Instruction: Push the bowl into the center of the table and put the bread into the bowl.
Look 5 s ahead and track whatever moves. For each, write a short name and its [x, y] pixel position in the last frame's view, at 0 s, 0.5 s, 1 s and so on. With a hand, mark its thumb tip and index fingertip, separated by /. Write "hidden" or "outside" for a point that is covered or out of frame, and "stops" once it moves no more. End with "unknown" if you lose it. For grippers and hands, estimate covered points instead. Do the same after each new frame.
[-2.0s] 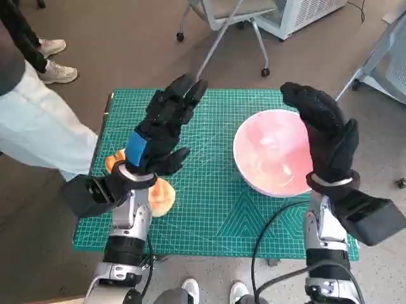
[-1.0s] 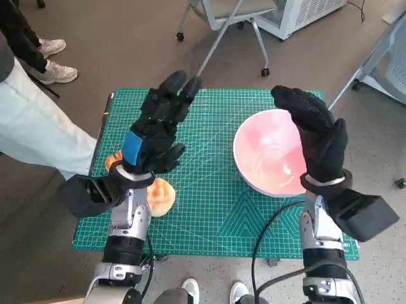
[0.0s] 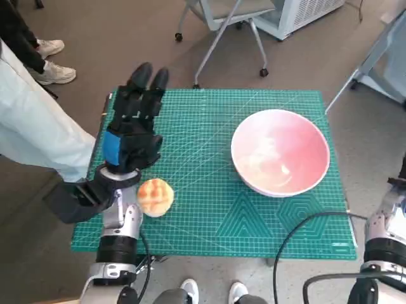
pink bowl: [282, 153] [282, 153] [282, 153] [275, 153] [264, 154] [252, 154] [238, 154] [231, 155] stops
left: [160, 137]/[165, 70] [160, 136]/[164, 68] [160, 135]/[163, 67] [160, 135]/[162, 67] [159, 136]/[161, 68] [159, 137]/[161, 69] [161, 138]/[163, 70] [163, 139]/[165, 73] [166, 139]/[167, 72] [173, 140]/[176, 72] [183, 143]/[190, 73]
right: outside outside [382, 125]/[350, 120] [369, 119]/[337, 115] [346, 111]/[316, 108] [330, 104]/[300, 101] [318, 98]/[286, 95] [312, 92]/[280, 90] [329, 79]/[294, 71] [333, 82]/[289, 66] [325, 97]/[271, 74]

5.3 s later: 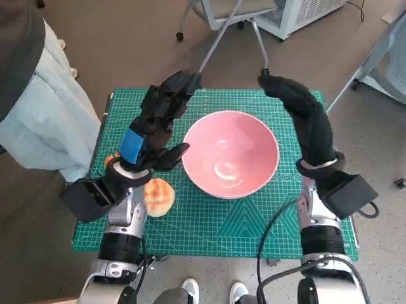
oblong bread loaf: [130, 160] hidden [130, 160] [130, 160] [130, 160] [130, 160] [130, 160] [131, 159] [135, 158] [137, 154] [138, 153]
left: [188, 145]/[199, 73] [184, 145]/[196, 74] [146, 138]/[152, 71] [110, 135]/[120, 75] [93, 140]/[110, 86] [103, 152]/[123, 104] [117, 160]/[135, 117] [126, 163]/[140, 122] [132, 163]/[141, 122] [136, 162]/[140, 123] [138, 162]/[141, 127]

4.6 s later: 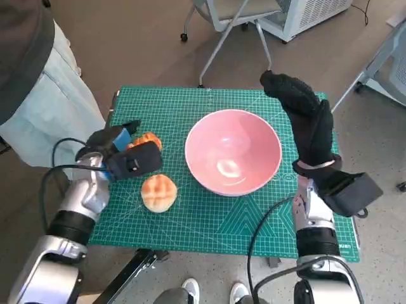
oblong bread loaf: [138, 153] [138, 153] [139, 153] [141, 153] [144, 153] [151, 142] [159, 129] [174, 116] [213, 112] [216, 135] [220, 157]
left: [137, 161]/[140, 123] [138, 162]/[141, 129] [140, 163]/[143, 133] [142, 164]/[145, 134] [144, 165]/[151, 135] [151, 157]/[159, 125] [159, 147]/[166, 112] [173, 137]/[182, 99] [206, 130]/[224, 92] [207, 142]/[234, 107] [208, 155]/[243, 122]
right: [325, 100]/[263, 75] [325, 101]/[263, 76] [323, 100]/[262, 77] [323, 100]/[261, 77] [324, 101]/[261, 77] [325, 100]/[262, 77] [326, 100]/[263, 77] [328, 100]/[264, 77] [332, 103]/[268, 81] [335, 107]/[271, 84] [338, 111]/[274, 87]

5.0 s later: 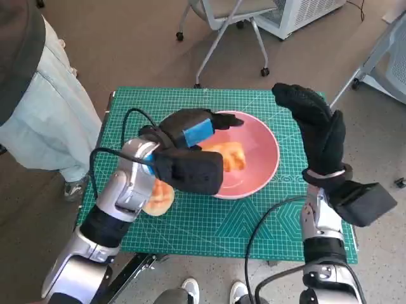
round bread bun: [157, 196] [157, 196] [157, 196] [157, 196] [157, 196] [157, 196] [157, 196] [157, 196] [155, 191] [150, 169] [168, 129]
left: [208, 155]/[243, 122] [200, 158]/[228, 105] [152, 167]/[168, 105] [129, 205]/[156, 148] [134, 207]/[164, 156] [140, 209]/[172, 164] [149, 210]/[178, 169] [153, 208]/[177, 173] [148, 204]/[174, 176] [145, 184]/[169, 155] [160, 147]/[188, 114]
right: [338, 111]/[274, 87] [337, 111]/[273, 86] [334, 111]/[270, 87] [332, 111]/[269, 89] [330, 111]/[267, 90] [328, 110]/[265, 90] [329, 110]/[266, 91] stops

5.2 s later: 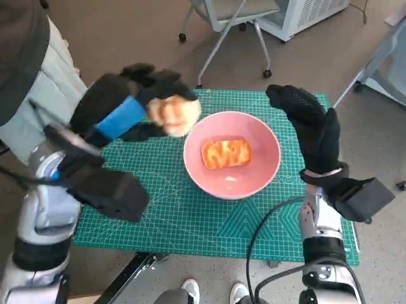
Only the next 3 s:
round bread bun: [175, 113] [220, 115] [229, 138] [228, 141] [227, 144] [226, 148] [225, 148]
left: [166, 132]/[196, 98] [210, 132]/[242, 103] [217, 149]/[256, 116] [201, 132]/[225, 85] [184, 115]/[195, 54] [168, 98]/[165, 23] [157, 100]/[167, 26]
right: [332, 108]/[268, 89] [337, 108]/[271, 87] [348, 110]/[281, 86] [354, 106]/[284, 80] [361, 102]/[287, 73] [368, 98]/[290, 67] [377, 84]/[291, 51]

